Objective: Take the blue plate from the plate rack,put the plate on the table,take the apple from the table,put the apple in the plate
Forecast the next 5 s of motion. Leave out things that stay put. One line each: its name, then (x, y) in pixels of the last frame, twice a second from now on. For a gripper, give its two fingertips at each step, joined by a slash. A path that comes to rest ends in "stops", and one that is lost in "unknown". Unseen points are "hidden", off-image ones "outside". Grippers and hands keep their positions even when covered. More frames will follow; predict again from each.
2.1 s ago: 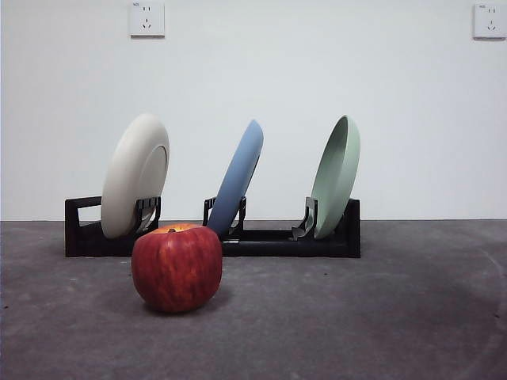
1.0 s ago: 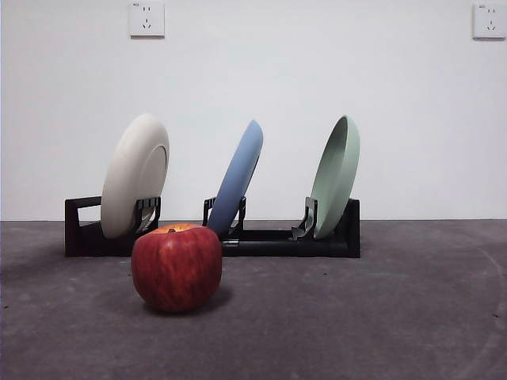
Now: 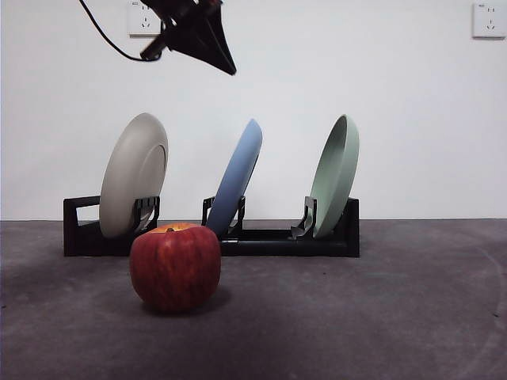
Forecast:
blue plate: (235, 180) (235, 180) (235, 180) (236, 171) (236, 148) (285, 56) (340, 34) (372, 113) (404, 237) (406, 260) (406, 260)
left gripper: (233, 75)/(236, 71) (239, 105)/(264, 88) (244, 128)/(264, 121) (255, 128)/(264, 128) (256, 103)/(265, 103) outside outside outside (455, 233)/(463, 241) (455, 269)/(463, 278) (455, 270)/(465, 279)

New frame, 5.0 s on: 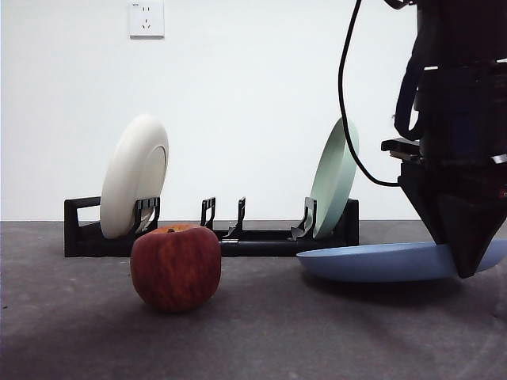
blue plate: (406, 260) (406, 276) stops
red apple: (176, 268) (176, 268) (176, 268) (176, 268) (176, 268) (176, 268) (176, 268) (176, 268) (176, 268) (173, 269) (208, 234)
left gripper: (455, 269)/(464, 278) (440, 288)/(472, 312) (451, 239)/(482, 253) (486, 133)/(505, 139) outside outside outside outside outside outside outside
right gripper: outside outside outside outside outside outside outside (174, 51)/(234, 86) (110, 247)/(217, 241) (112, 275)/(211, 259) (166, 242)/(245, 228)

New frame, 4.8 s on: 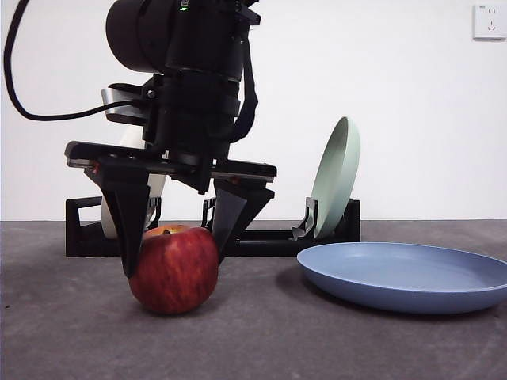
red apple: (173, 269) (268, 174) (400, 164) (420, 211) (394, 236) (393, 245) (391, 251) stops
right gripper: (129, 277)/(213, 264) (229, 184)/(301, 168) (362, 179)/(437, 152) (379, 214)/(459, 214) (356, 236)/(430, 241) (352, 195)/(436, 202) (349, 169)/(440, 178) outside outside outside outside

